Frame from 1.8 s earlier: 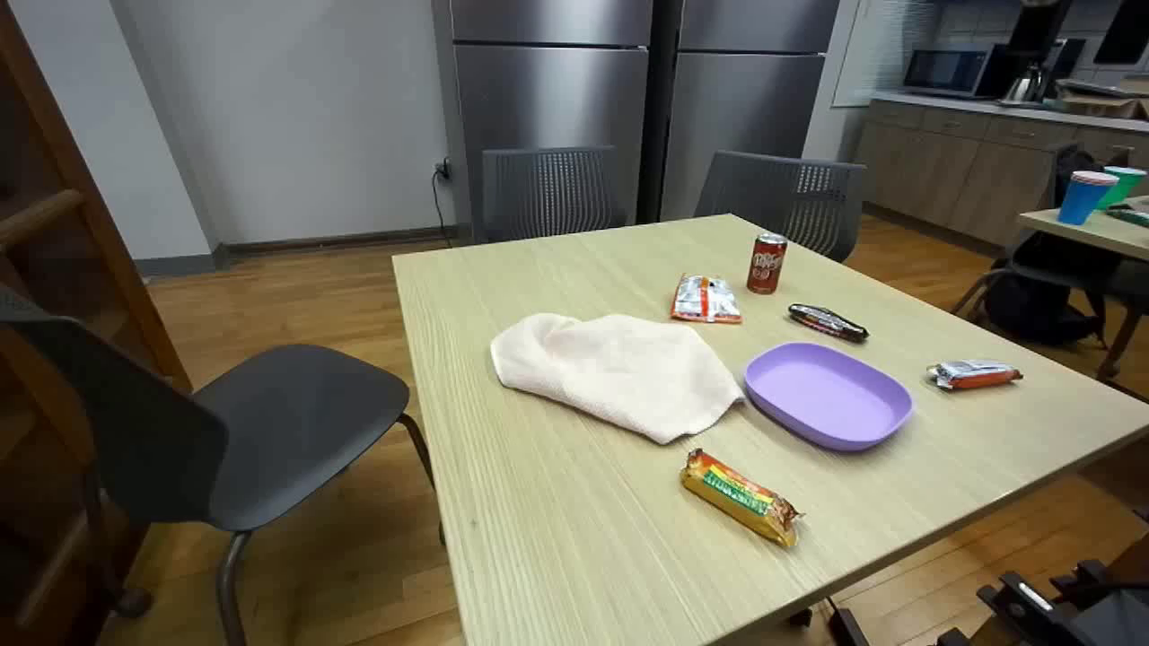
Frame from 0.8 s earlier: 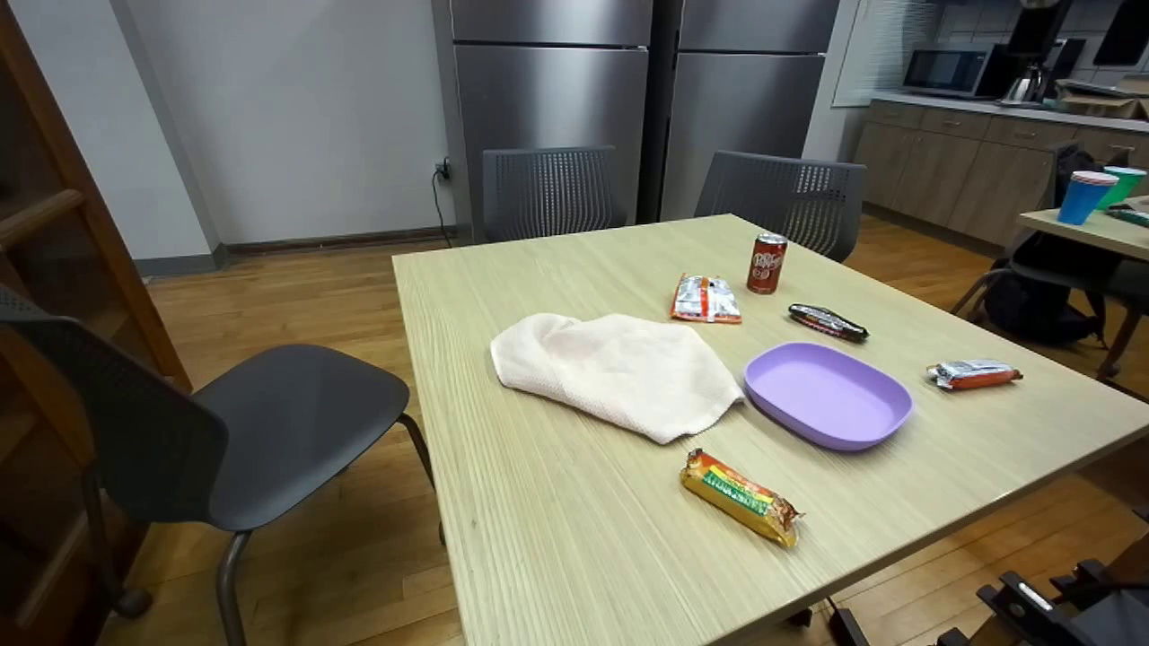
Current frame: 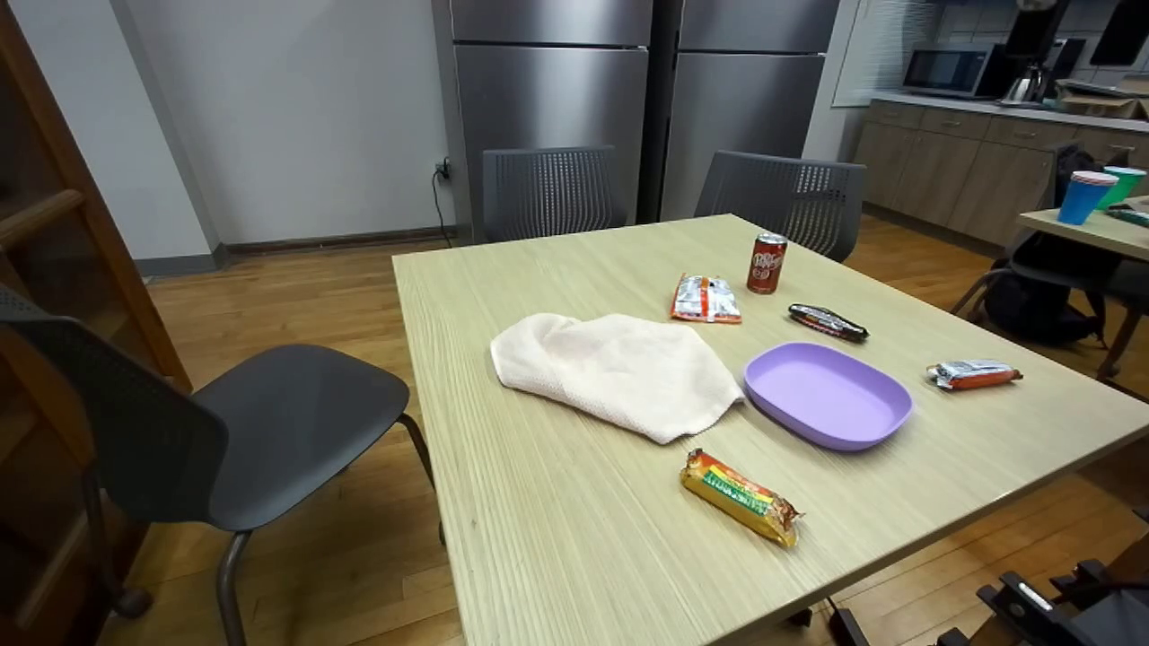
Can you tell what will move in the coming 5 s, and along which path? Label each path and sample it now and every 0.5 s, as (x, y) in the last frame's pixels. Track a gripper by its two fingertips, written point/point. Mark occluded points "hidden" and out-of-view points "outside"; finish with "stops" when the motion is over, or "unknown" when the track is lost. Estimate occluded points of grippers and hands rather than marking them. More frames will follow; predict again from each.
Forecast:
gripper: (1100, 63)/(1028, 57) (1053, 85)/(987, 90) (1009, 133)/(955, 144) (982, 189)/(930, 203) (973, 217)/(920, 231) (977, 226)/(929, 245) (961, 241)/(914, 261) (932, 256)/(887, 276) (910, 267)/(863, 285) (897, 280)/(848, 296) (895, 280)/(846, 296)

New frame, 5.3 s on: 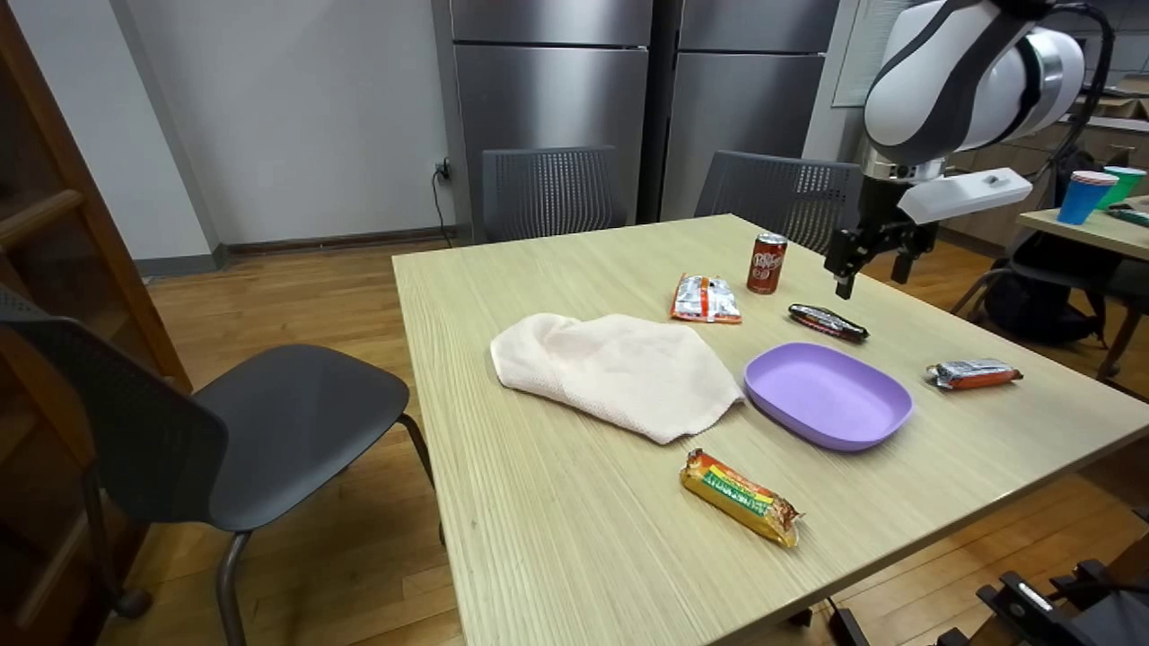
dark brown candy bar: (828, 323) (828, 323) (828, 323) (828, 323) (828, 323) (828, 322) (832, 320) (835, 311) (833, 299) (835, 307) (840, 322)
gripper: (895, 281)/(846, 297) (882, 289)/(836, 307) (861, 293)/(819, 311) (851, 298)/(813, 318) (845, 304)/(809, 324) (835, 310)/(812, 323) (828, 316)/(823, 319) (831, 309)/(826, 311) (827, 293)/(822, 295) (828, 300)/(823, 303) (830, 319)/(825, 323)

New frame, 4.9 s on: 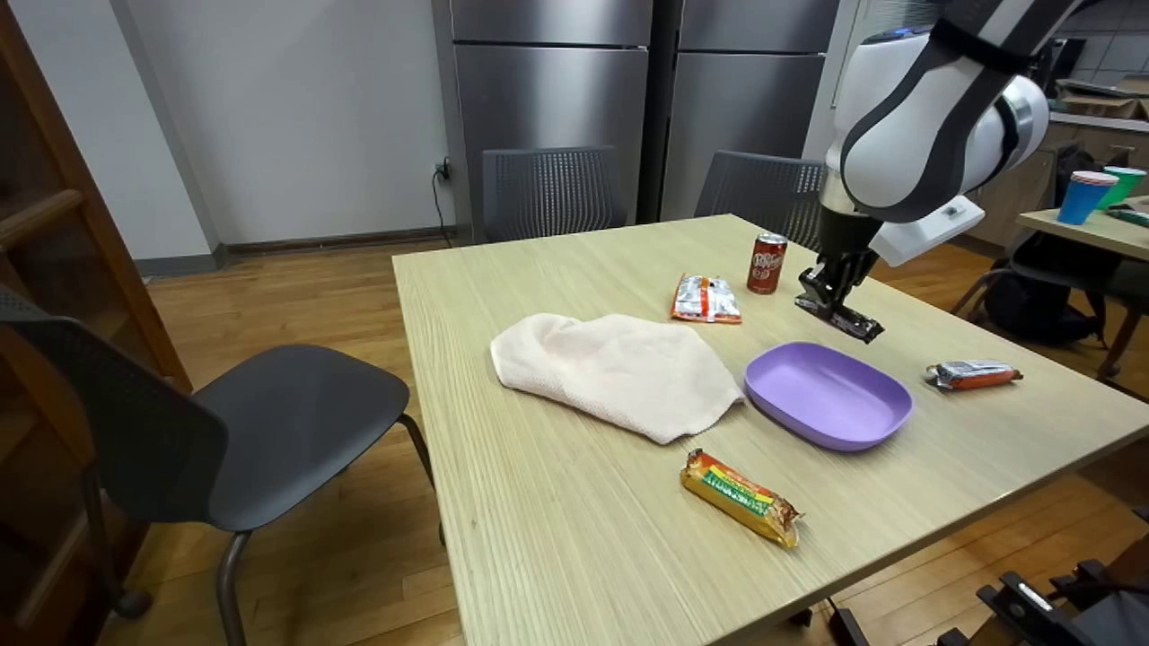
dark brown candy bar: (838, 318) (844, 334) (850, 351) (854, 367) (848, 382) stops
gripper: (830, 313)/(825, 316) (833, 336)/(828, 340) (843, 358)/(839, 362) (846, 360)/(840, 366) (860, 343)/(835, 368) (896, 321)/(858, 352) (936, 316)/(892, 343) (981, 324)/(927, 345) (1008, 348)/(943, 358) (1013, 361)/(941, 361) (1020, 377)/(943, 367)

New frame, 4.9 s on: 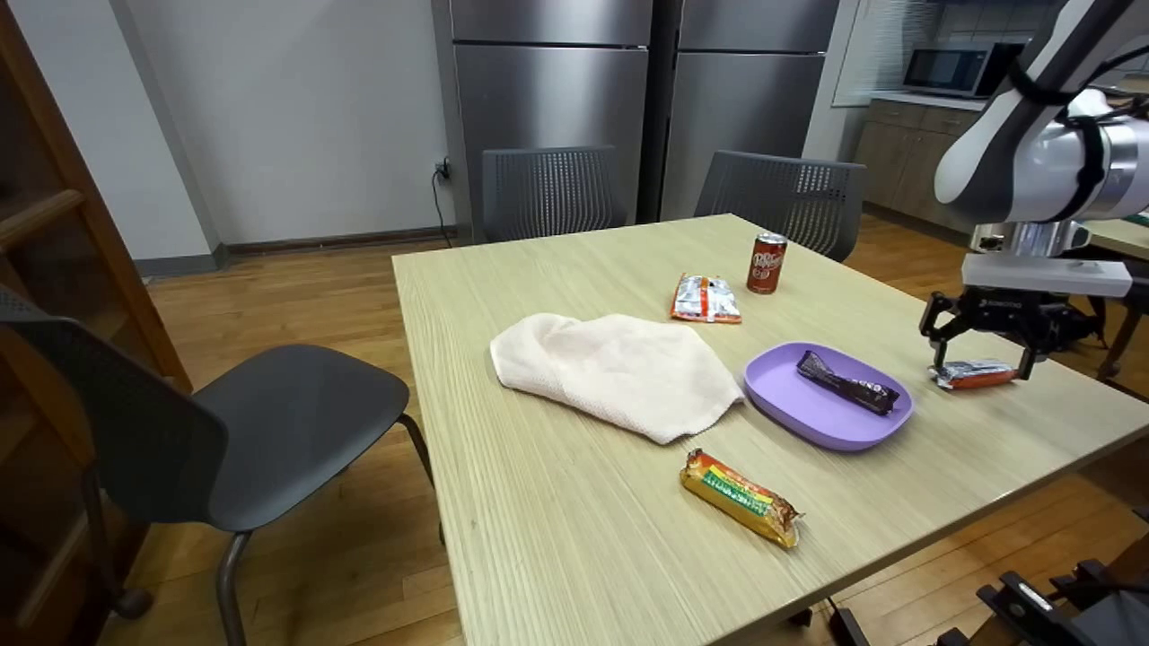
silver and orange snack bar: (973, 375) (973, 375) (972, 373) (962, 361) (941, 337) (902, 318) (862, 325) (834, 345) (834, 367) (835, 382) (833, 384)
gripper: (1020, 376)/(943, 368) (1014, 379)/(938, 365) (1001, 384)/(943, 371) (982, 379)/(948, 371) (957, 348)/(925, 344) (917, 326)/(887, 327) (875, 327)/(849, 330) (845, 346)/(822, 353) (847, 370)/(827, 381) (847, 383)/(829, 396) (842, 385)/(825, 397)

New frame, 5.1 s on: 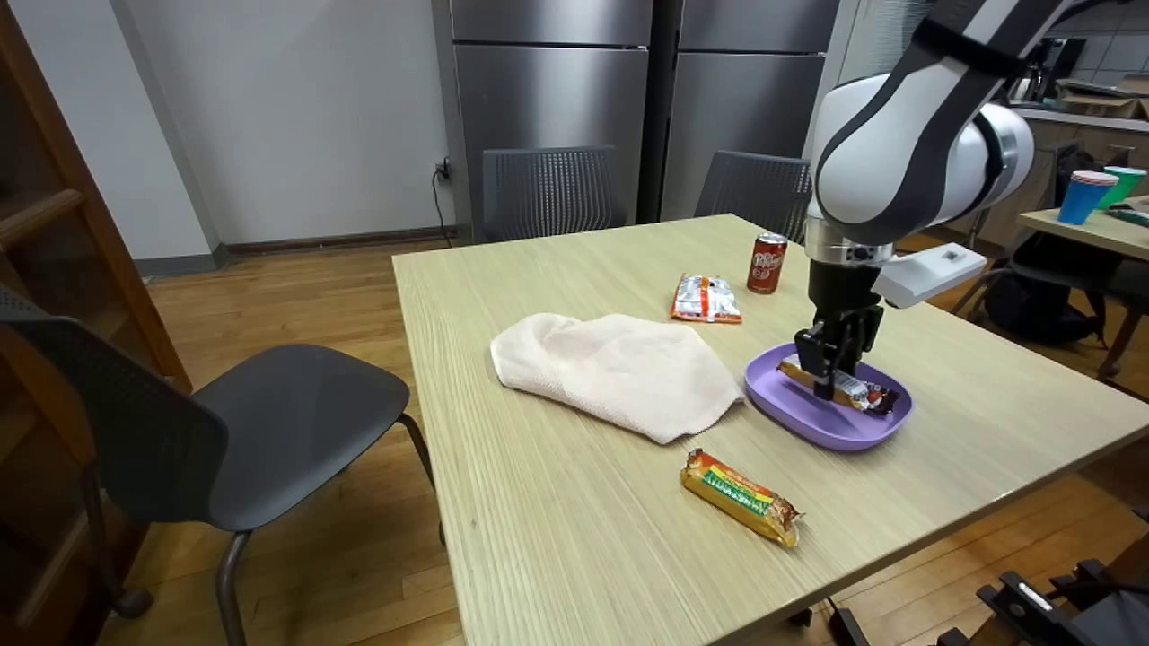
gripper: (842, 385)/(825, 397) (846, 384)/(826, 399) (854, 367)/(818, 393) (843, 345)/(808, 372) (821, 337)/(791, 370) (808, 342)/(784, 380) (785, 349)/(762, 390) (786, 351)/(763, 392) (774, 373)/(753, 418) (771, 406)/(752, 458) (767, 433)/(749, 491)

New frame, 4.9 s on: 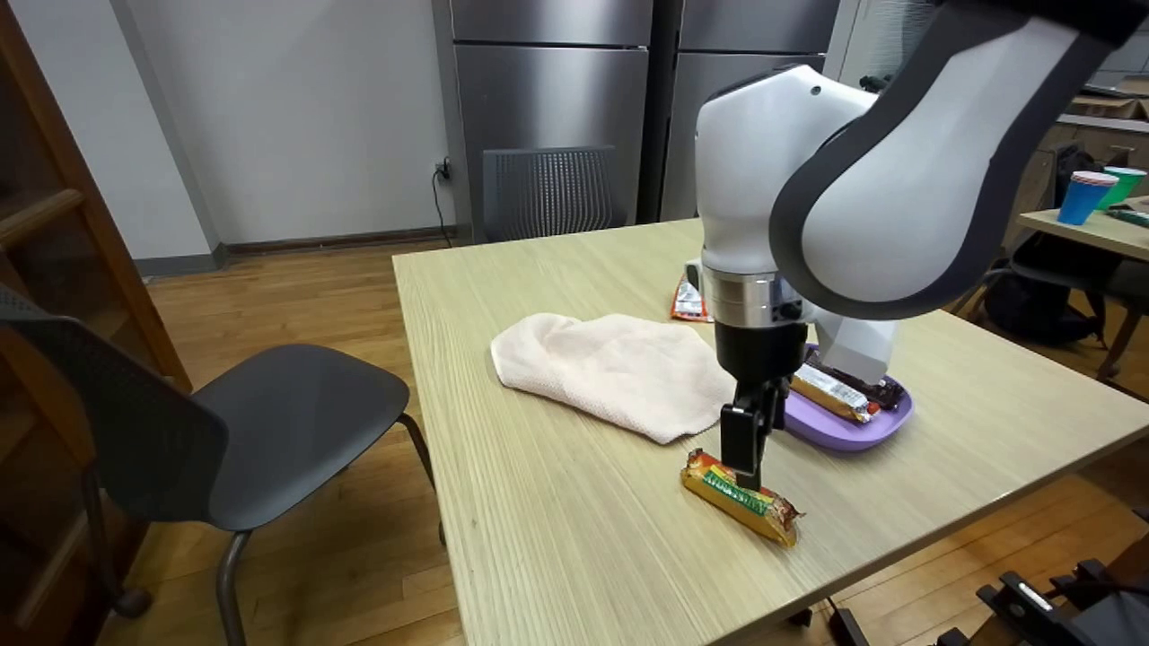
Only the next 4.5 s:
yellow and green granola bar: (740, 497) (740, 497) (740, 497) (732, 499) (725, 500) (729, 479) (757, 440) (795, 407) (819, 391) (819, 391)
gripper: (769, 427)/(752, 484) (759, 448)/(739, 506) (756, 467)/(732, 525) (747, 484)/(725, 531) (733, 496)/(721, 522) (732, 474)/(718, 498) (765, 434)/(750, 455) (804, 400)/(788, 418) (831, 385)/(813, 400) (829, 385)/(811, 400)

